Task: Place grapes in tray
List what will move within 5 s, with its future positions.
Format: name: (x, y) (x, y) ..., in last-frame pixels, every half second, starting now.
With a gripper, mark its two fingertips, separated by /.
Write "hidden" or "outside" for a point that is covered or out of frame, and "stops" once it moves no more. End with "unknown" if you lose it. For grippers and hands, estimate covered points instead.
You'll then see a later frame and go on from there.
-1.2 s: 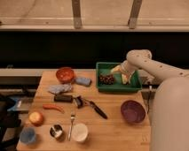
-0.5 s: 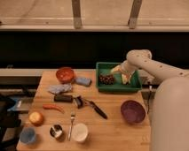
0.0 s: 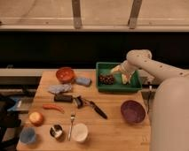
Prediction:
bunch of dark grapes: (107, 79) (107, 79) (107, 79) (107, 79) (107, 79) (107, 79) (106, 79) (106, 78) (104, 77) (104, 69) (104, 61)
robot's right gripper: (114, 72)/(130, 80) (114, 72)/(130, 80) (114, 72)/(129, 79) (108, 71)/(124, 77) (105, 75)/(120, 79) (104, 76)/(117, 81) (107, 79)/(111, 81) (109, 79)/(109, 80) (108, 78)/(109, 78) (109, 73)/(110, 73) (110, 63)/(110, 63)

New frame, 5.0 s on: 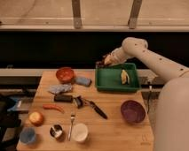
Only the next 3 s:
bunch of dark grapes: (104, 61) (106, 56) (108, 60) (109, 67) (110, 75) (110, 77) (110, 78)
robot's right gripper: (110, 63)/(110, 63) (111, 59)/(112, 59) (113, 62)/(114, 62) (115, 68)/(116, 68) (112, 75)/(117, 77) (109, 74)/(121, 79) (109, 71)/(122, 76)

